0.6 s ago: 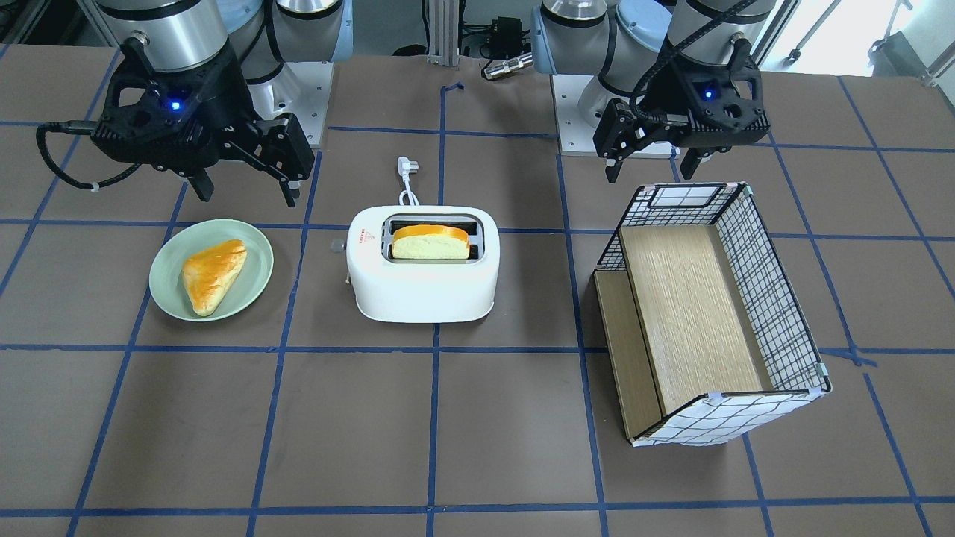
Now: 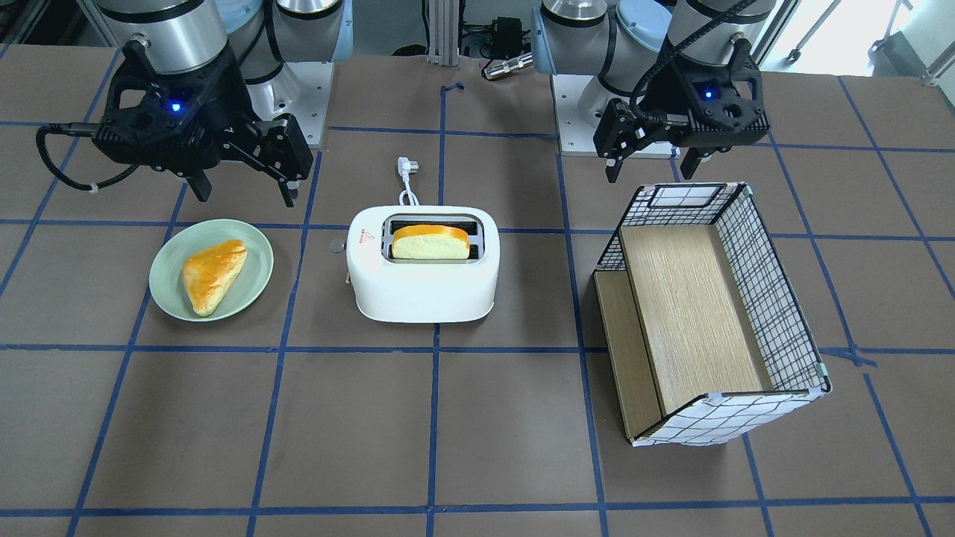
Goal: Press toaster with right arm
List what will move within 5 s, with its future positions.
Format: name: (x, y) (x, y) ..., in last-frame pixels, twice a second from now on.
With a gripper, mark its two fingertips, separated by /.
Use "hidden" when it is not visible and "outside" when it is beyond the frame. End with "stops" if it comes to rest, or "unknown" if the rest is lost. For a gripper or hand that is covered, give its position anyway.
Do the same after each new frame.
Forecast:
robot's right gripper: (291, 203)/(211, 197) (278, 204)/(197, 198) (292, 197)/(235, 194) (291, 187)/(290, 187) (312, 211)/(311, 211) (323, 225)/(323, 225) (321, 225)/(321, 225) (323, 228)/(322, 228) (328, 237)/(328, 237) (335, 241)/(335, 241) (338, 241)/(338, 241)

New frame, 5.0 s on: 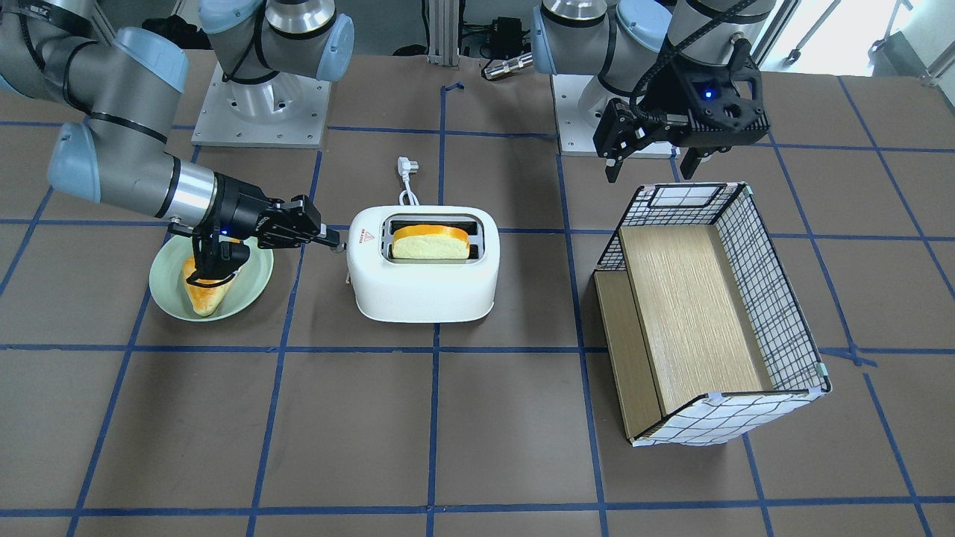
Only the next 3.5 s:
robot's right gripper: (338, 241)/(338, 241) (340, 250)/(339, 250) (343, 256)/(342, 256) (334, 254)/(334, 254) (292, 242)/(292, 242) (221, 194)/(221, 194) (199, 177)/(198, 177) (218, 211)/(178, 207)

